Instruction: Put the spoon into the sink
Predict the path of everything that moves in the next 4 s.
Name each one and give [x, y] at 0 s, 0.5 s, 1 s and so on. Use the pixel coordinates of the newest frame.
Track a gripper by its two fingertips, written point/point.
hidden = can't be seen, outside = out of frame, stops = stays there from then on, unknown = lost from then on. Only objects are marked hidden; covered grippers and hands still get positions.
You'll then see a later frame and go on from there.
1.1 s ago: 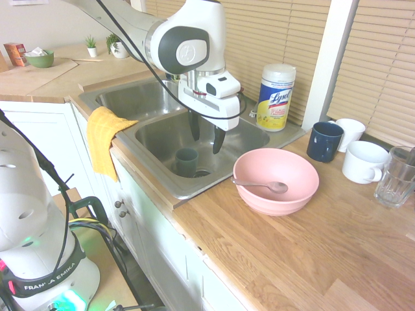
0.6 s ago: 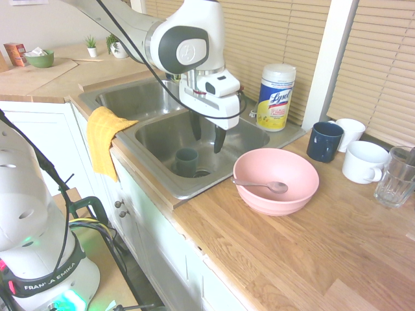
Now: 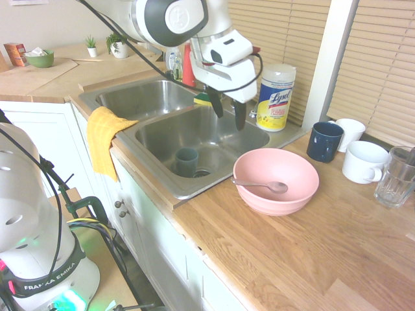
metal spoon: [263, 185] [263, 185] [263, 185] [263, 186] [263, 186] [263, 186] [268, 181] [265, 151] [245, 106]
robot gripper: [220, 117]/[239, 130] [235, 136]/[253, 155] [237, 161]/[254, 184] [243, 180]/[261, 201] [247, 184]/[257, 198] [250, 189]/[255, 196] [257, 186]/[260, 191] [257, 156]/[260, 160] [239, 113]/[242, 117]

